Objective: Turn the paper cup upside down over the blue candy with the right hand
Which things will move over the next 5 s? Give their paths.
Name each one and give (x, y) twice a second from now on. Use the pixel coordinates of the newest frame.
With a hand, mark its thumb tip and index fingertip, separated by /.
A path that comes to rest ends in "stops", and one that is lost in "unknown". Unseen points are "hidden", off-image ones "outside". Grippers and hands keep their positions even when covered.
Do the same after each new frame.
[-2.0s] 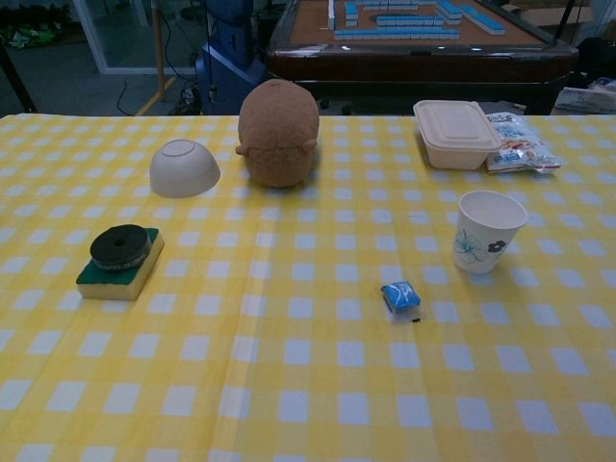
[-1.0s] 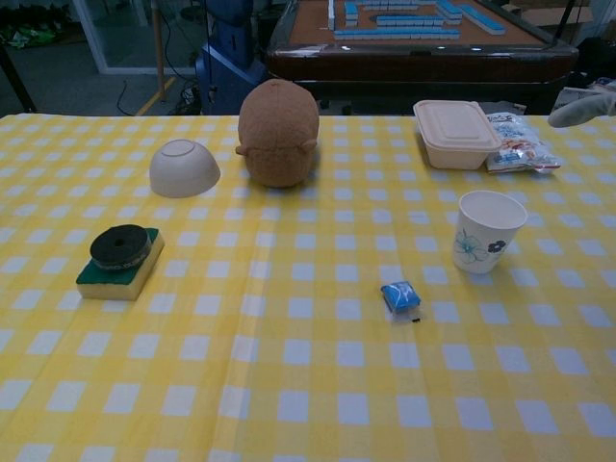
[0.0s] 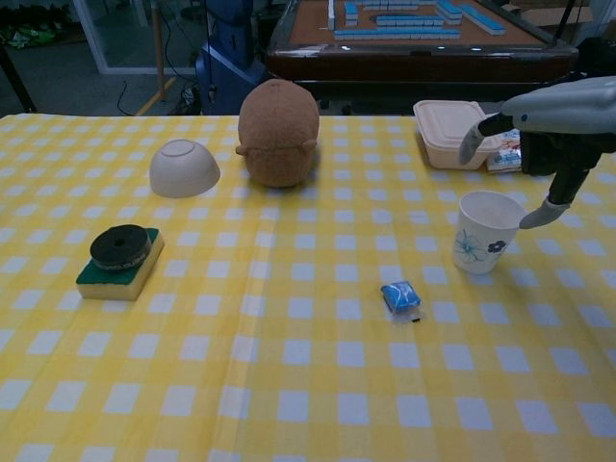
white floral paper cup: (486, 231) (486, 231) (486, 231) (485, 231) (478, 218) (474, 199) (464, 209) (441, 217) (440, 225) (448, 228) (443, 223)
right robot hand: (521, 225)/(463, 162) (509, 233)/(460, 180) (499, 238)/(458, 194) (496, 236)/(469, 201) (493, 221)/(475, 185) (498, 199)/(488, 164) (489, 209)/(479, 173) (465, 215)/(455, 182) (465, 221)/(449, 183) (491, 218)/(452, 160) (510, 222)/(463, 161)

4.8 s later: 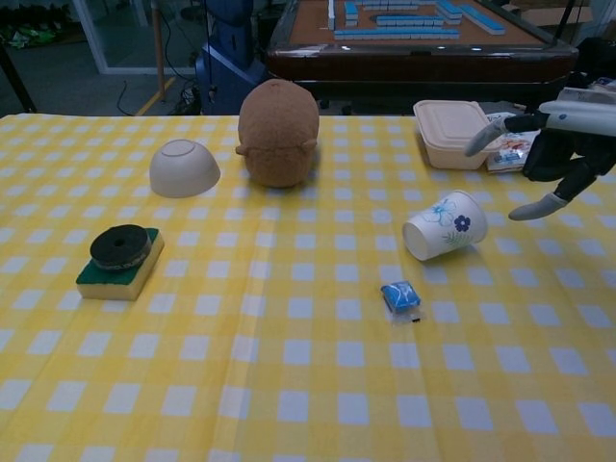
white floral paper cup: (446, 225) (438, 219) (430, 214) (429, 214) (431, 216) (426, 210) (413, 206) (401, 230) (404, 268) (399, 275) (390, 280)
right robot hand: (510, 216)/(467, 154) (510, 231)/(457, 170) (452, 240)/(406, 185) (436, 242)/(399, 197) (429, 243)/(402, 206) (420, 234)/(399, 195) (408, 222)/(392, 178) (408, 236)/(386, 188) (418, 272)/(387, 225) (410, 278)/(382, 233) (409, 282)/(369, 232)

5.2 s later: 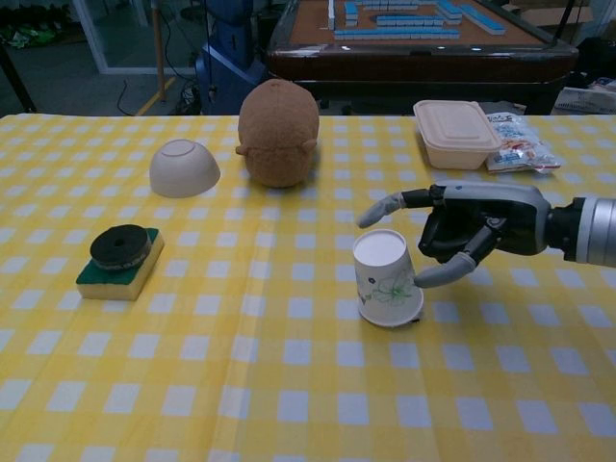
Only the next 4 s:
white floral paper cup: (387, 279) (387, 279) (387, 279) (387, 279) (387, 279) (395, 276) (413, 284) stops
right robot hand: (415, 281)/(359, 225) (457, 281)/(385, 202) (427, 267)/(371, 185) (398, 268)/(350, 197) (394, 273)/(359, 226) (403, 270)/(380, 232) (427, 279)/(402, 241) (495, 262)/(442, 166) outside

